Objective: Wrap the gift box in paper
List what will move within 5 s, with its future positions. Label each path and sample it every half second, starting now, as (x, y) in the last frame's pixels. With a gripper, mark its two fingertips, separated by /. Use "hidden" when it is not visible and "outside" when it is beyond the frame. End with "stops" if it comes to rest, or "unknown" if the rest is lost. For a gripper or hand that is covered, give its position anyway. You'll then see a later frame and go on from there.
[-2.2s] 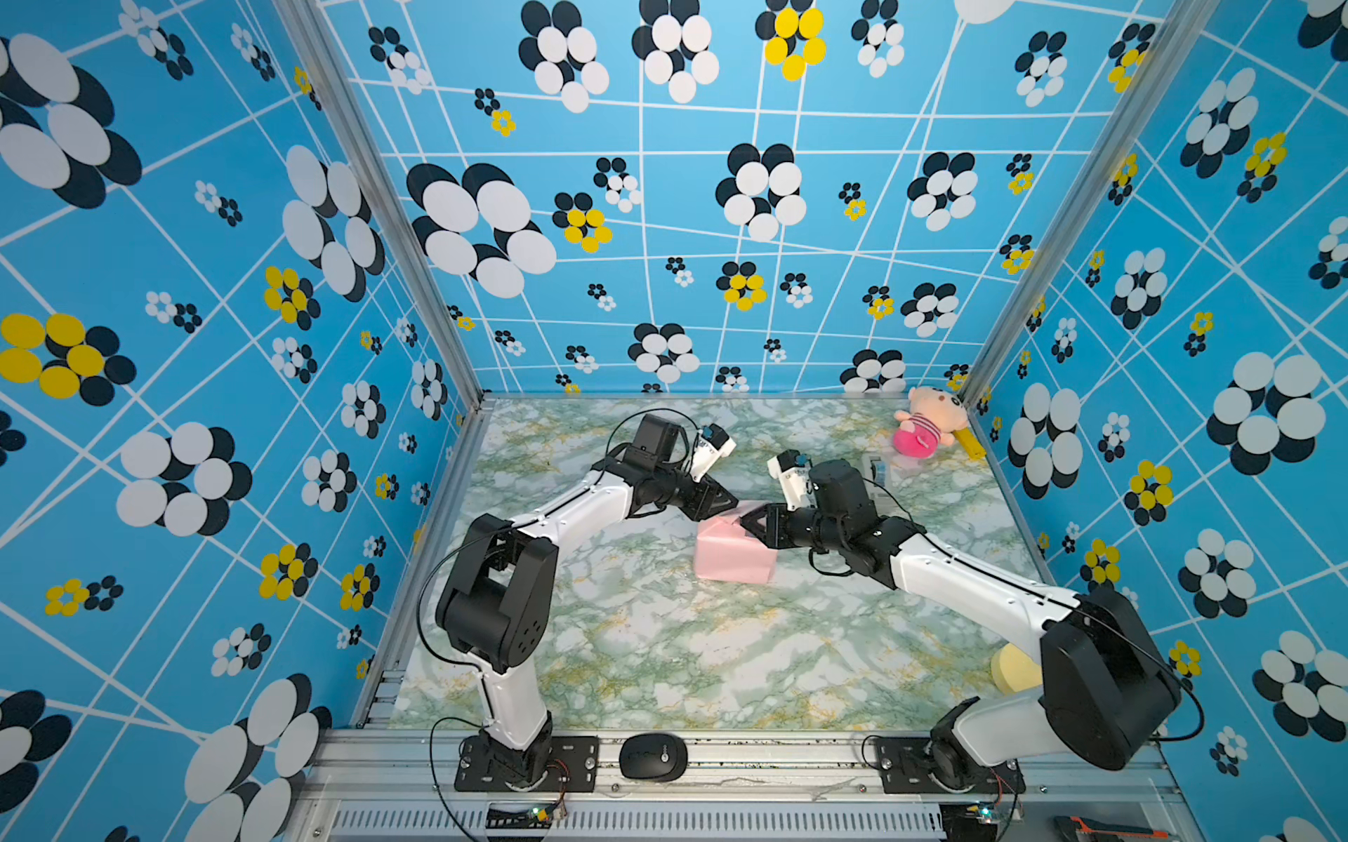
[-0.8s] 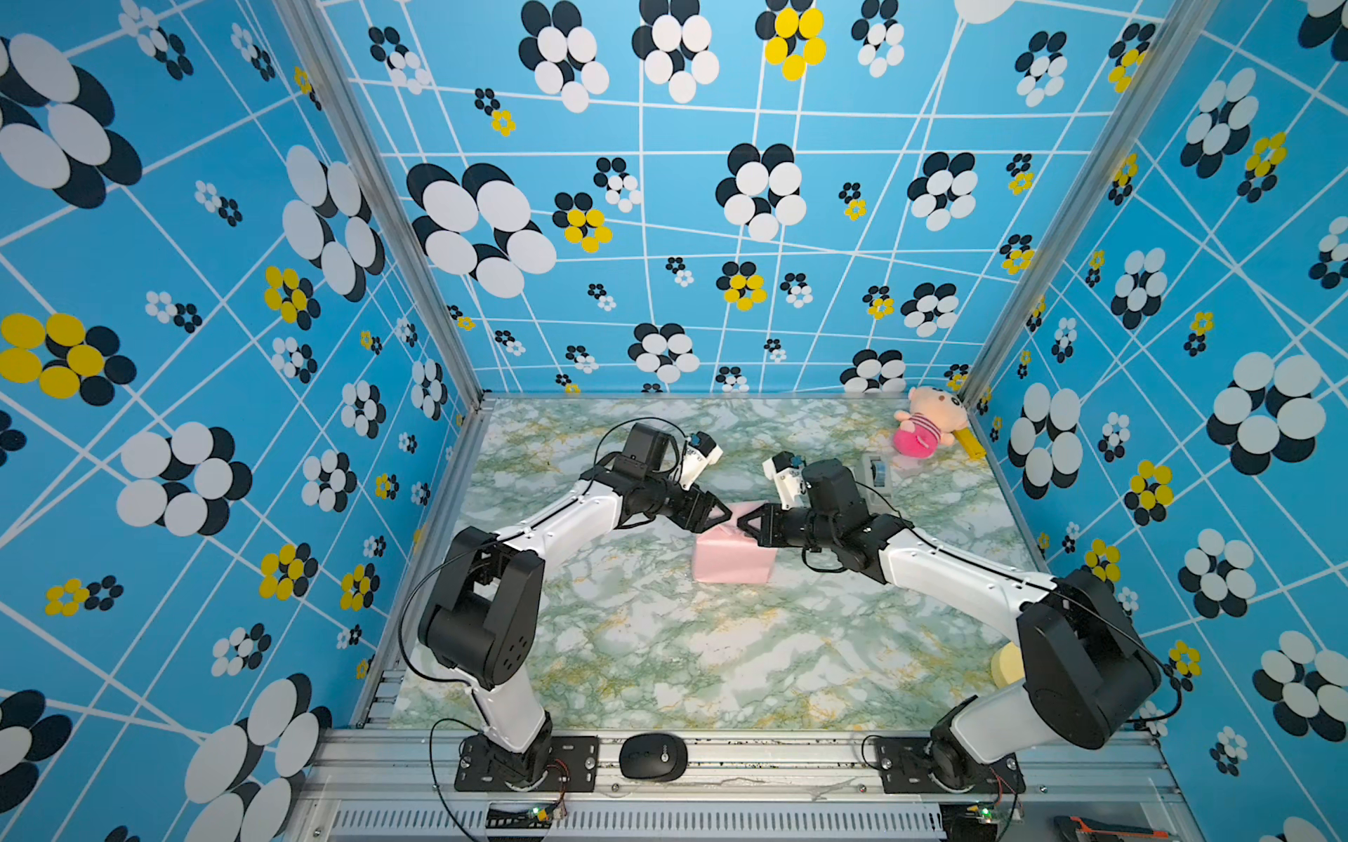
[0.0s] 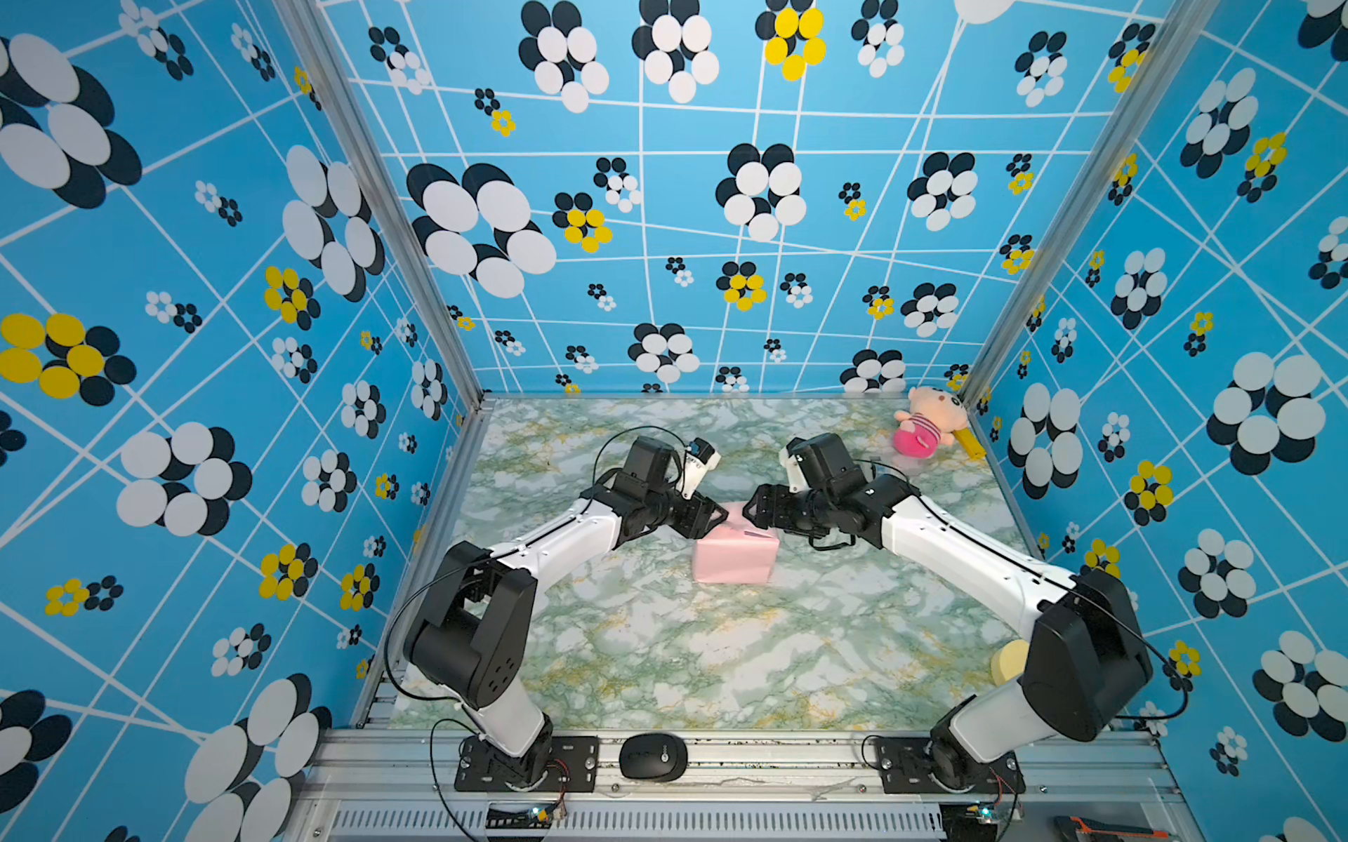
robot's left gripper: (705, 504)/(726, 517) (697, 509)/(727, 523) (688, 528)/(719, 522) (691, 527)/(725, 525) (691, 521)/(726, 526) (696, 522)/(730, 527) (695, 522)/(729, 527) (691, 509)/(714, 516) (728, 523)/(732, 525) (742, 525)/(744, 525) (737, 534)/(739, 535)
robot's right gripper: (745, 512)/(779, 519) (737, 530)/(768, 535) (736, 527)/(765, 532) (736, 526)/(765, 532) (734, 529)/(765, 536) (773, 538)/(800, 546) (747, 524)/(776, 532) stops

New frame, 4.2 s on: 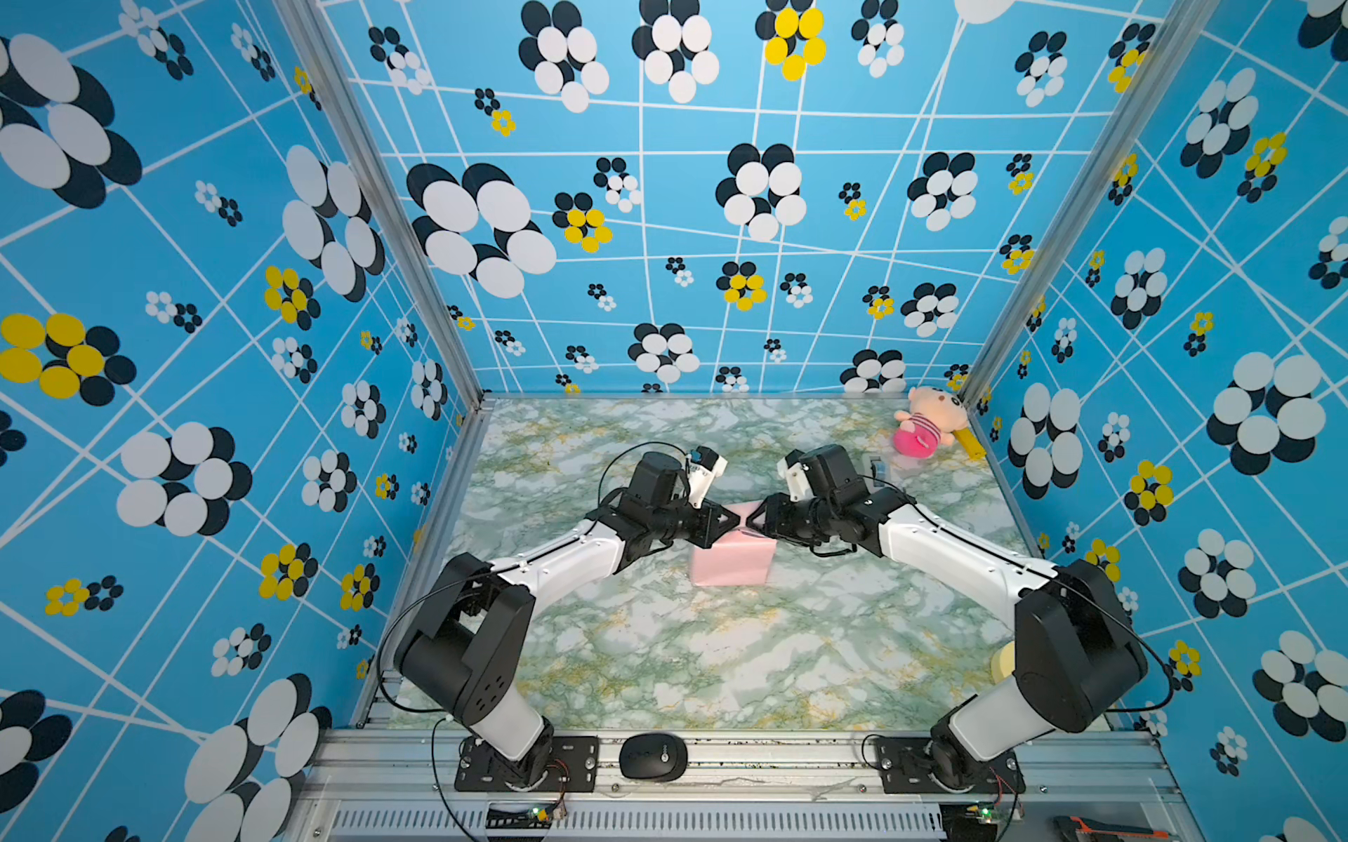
robot's left gripper: (737, 519)/(740, 520) (740, 530)/(742, 531) (737, 534)/(739, 535) (732, 530)/(740, 536) (710, 511)/(711, 512) (722, 526)/(723, 526) stops
robot's right gripper: (748, 524)/(765, 529) (749, 524)/(765, 529) (743, 523)/(768, 532) (741, 526)/(760, 532) (743, 525)/(761, 531) (744, 524)/(761, 530) (802, 512)/(821, 522) (889, 490)/(901, 499) (882, 477)/(893, 484) stops

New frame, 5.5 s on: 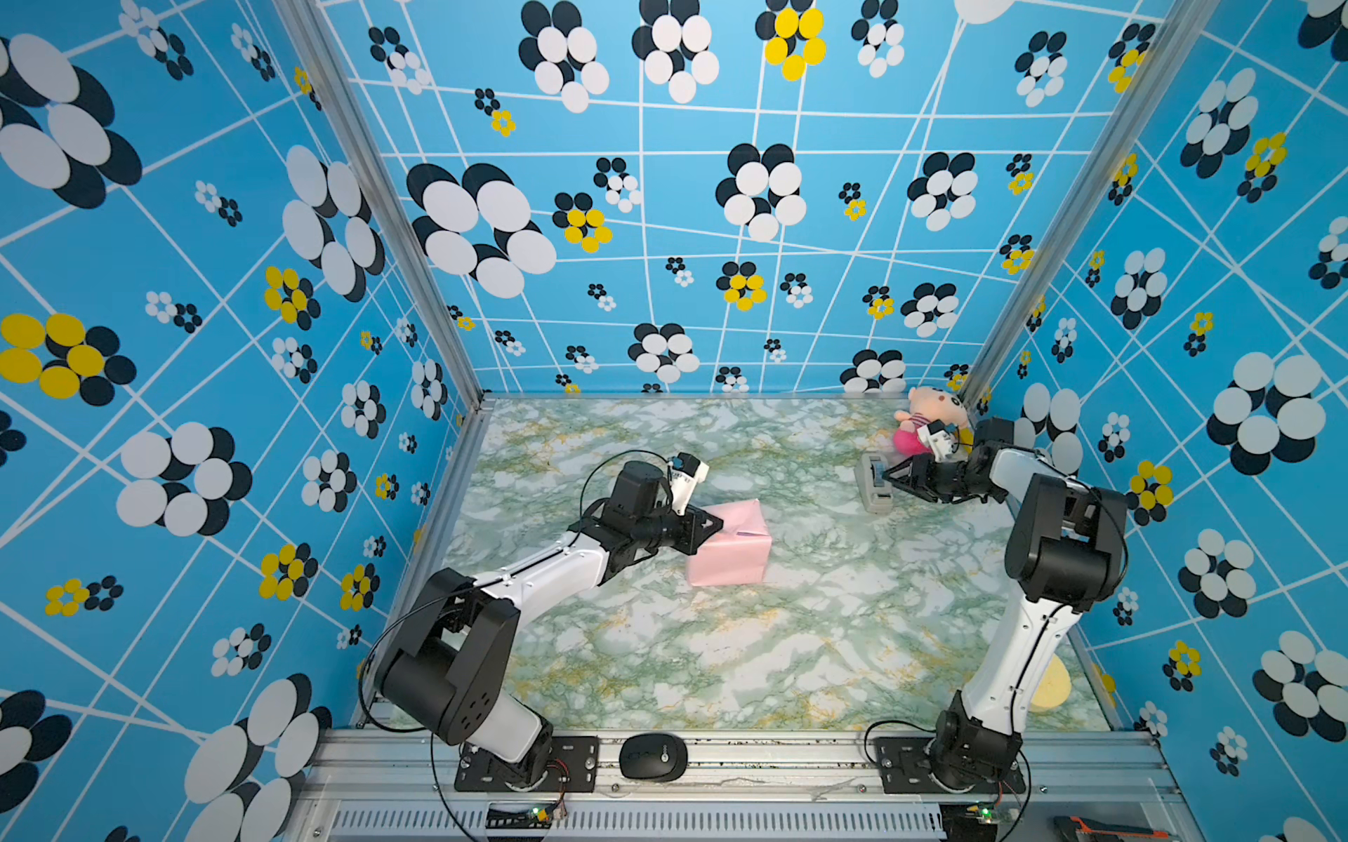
robot's right gripper: (884, 476)/(893, 482) (880, 480)/(888, 486) (874, 481)/(881, 487) (876, 483)/(878, 486) (879, 484)/(880, 484) (883, 481)/(883, 481) (885, 509)/(885, 509) (888, 523)/(888, 523) (898, 537)/(898, 537) (855, 498)/(855, 498) (739, 516)/(739, 516)

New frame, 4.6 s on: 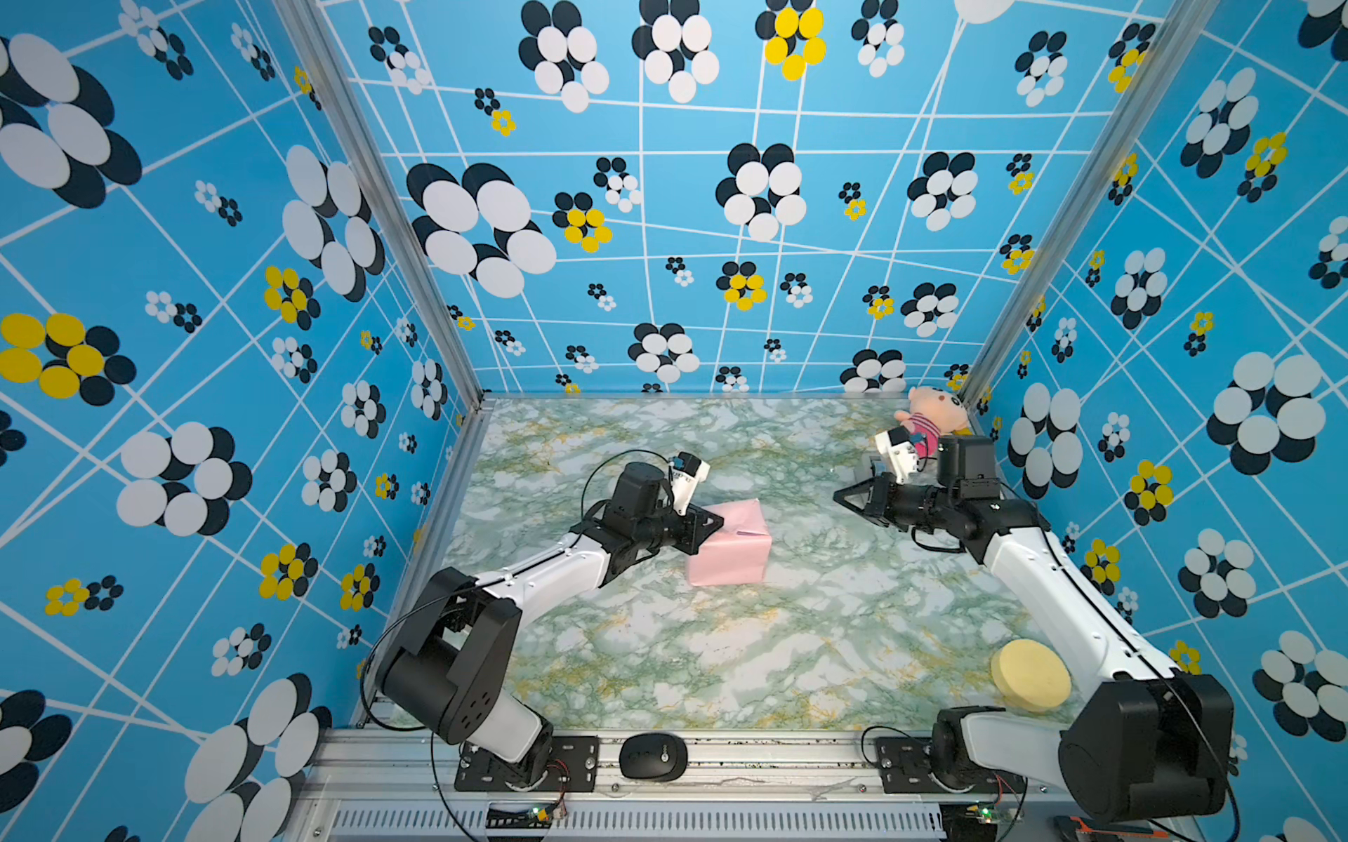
robot's right gripper: (834, 497)/(834, 497) (732, 522)/(733, 522) (730, 523)/(730, 523) (729, 533)/(730, 533) (731, 536)/(731, 536) (731, 537)/(732, 537) (732, 539)/(732, 539) (733, 540)/(733, 540) (733, 538)/(736, 541) (745, 524)/(748, 526) (723, 528)/(724, 529)

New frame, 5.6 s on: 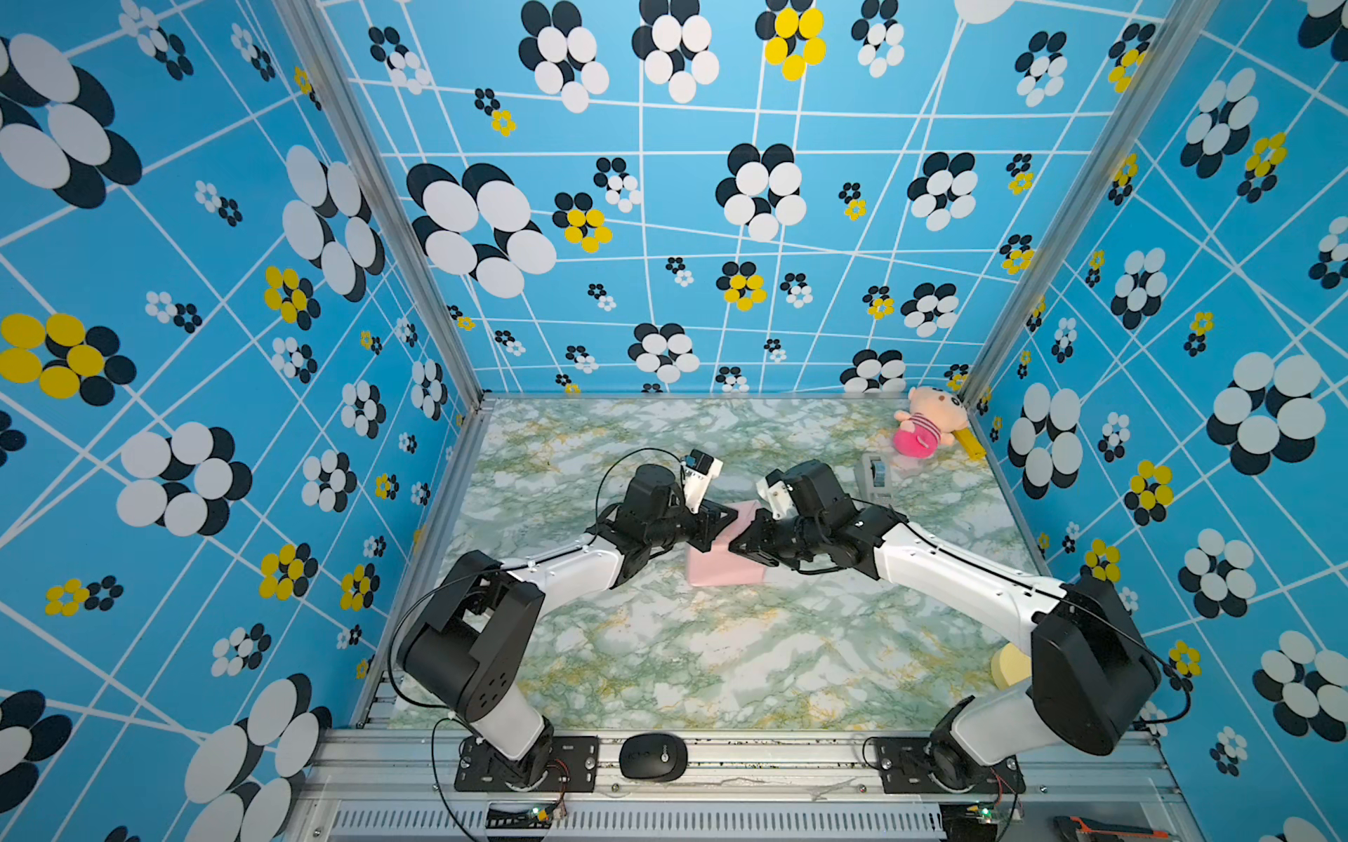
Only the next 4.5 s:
pink paper-wrapped gift box: (729, 543) (730, 543) (731, 543) (731, 543) (731, 543) (733, 543) (735, 558) (737, 577) (739, 592) (739, 592)
robot's left gripper: (737, 516)/(737, 516) (739, 515)/(739, 516) (739, 515)/(740, 516) (726, 500)/(747, 509) (652, 516)/(686, 507) (687, 540)/(712, 530) (700, 518)/(719, 515) (702, 579)/(730, 593) (581, 510)/(638, 515) (528, 522)/(579, 519)
robot's right gripper: (731, 548)/(731, 548) (722, 551)/(722, 551) (748, 556)/(748, 556) (767, 486)/(788, 492) (756, 517)/(789, 521) (747, 534)/(770, 539) (755, 527)/(768, 529) (763, 590)/(784, 585) (847, 517)/(900, 519) (881, 518)/(932, 524)

